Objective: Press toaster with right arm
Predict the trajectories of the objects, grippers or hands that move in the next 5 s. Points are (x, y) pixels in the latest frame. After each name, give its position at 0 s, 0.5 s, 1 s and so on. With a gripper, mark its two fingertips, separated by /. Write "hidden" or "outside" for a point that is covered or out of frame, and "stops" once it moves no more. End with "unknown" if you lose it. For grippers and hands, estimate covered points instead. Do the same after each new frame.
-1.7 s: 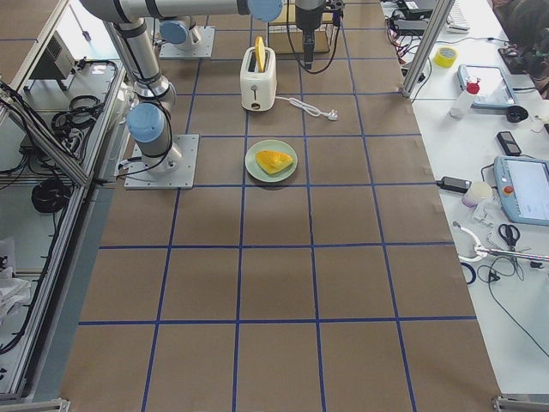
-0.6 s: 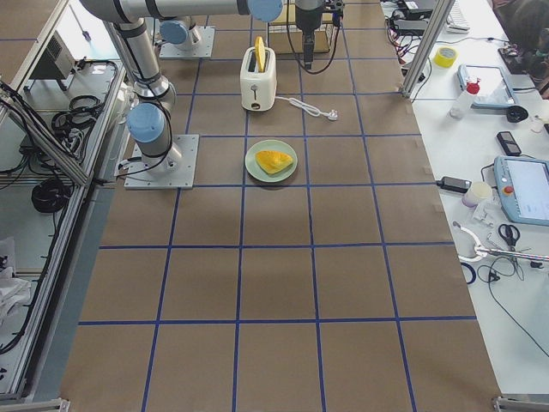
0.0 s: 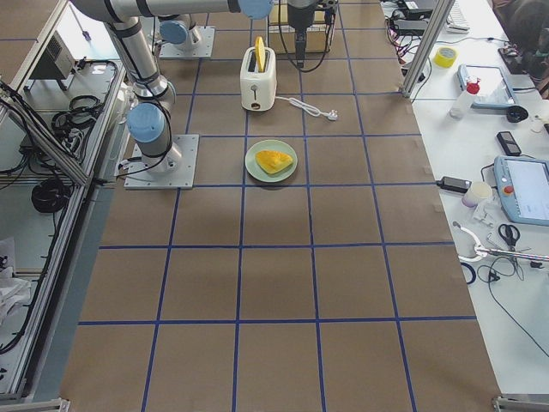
robot gripper: (299, 67)/(302, 67) (273, 72)/(276, 72) (255, 77)/(257, 77) (254, 82)/(257, 82) (254, 86)/(257, 86) (253, 89)/(256, 89) (252, 91)/(254, 91) (251, 92)/(253, 92) (251, 97)/(254, 97) (252, 102)/(254, 102) (252, 106)/(255, 106)

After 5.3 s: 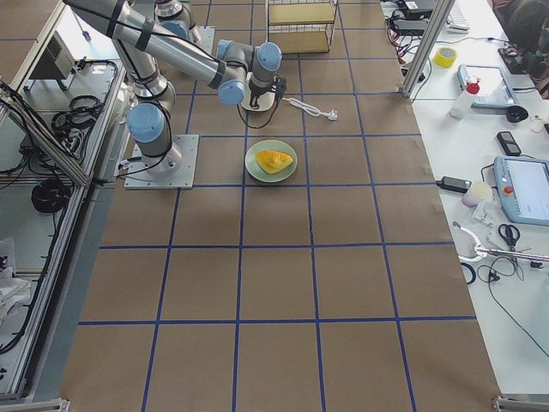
robot gripper: (252, 106)/(255, 106) (252, 109)/(255, 109) (253, 113)/(255, 113) (257, 113)/(260, 113) (267, 107)/(269, 107) (279, 99)/(282, 99) (291, 90)/(294, 90) (298, 83)/(301, 83) (297, 79)/(299, 79) (296, 75)/(298, 75) (299, 70)/(302, 70)

